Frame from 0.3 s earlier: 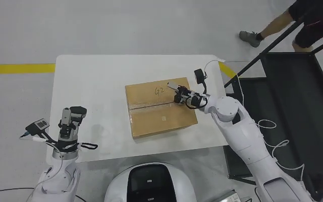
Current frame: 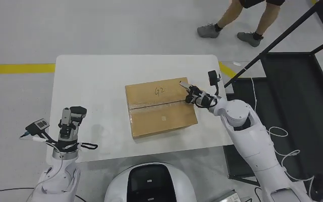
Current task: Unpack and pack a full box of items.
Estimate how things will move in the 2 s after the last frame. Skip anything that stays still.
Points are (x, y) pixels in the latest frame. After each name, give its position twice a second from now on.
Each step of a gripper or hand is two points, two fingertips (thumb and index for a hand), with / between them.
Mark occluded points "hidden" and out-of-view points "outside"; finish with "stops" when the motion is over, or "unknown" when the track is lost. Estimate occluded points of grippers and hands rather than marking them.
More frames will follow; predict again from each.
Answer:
robot's right gripper: (180, 81)/(186, 96) (196, 76)/(199, 92) (214, 72)/(212, 86) (217, 71)/(214, 85) (217, 71)/(214, 85)

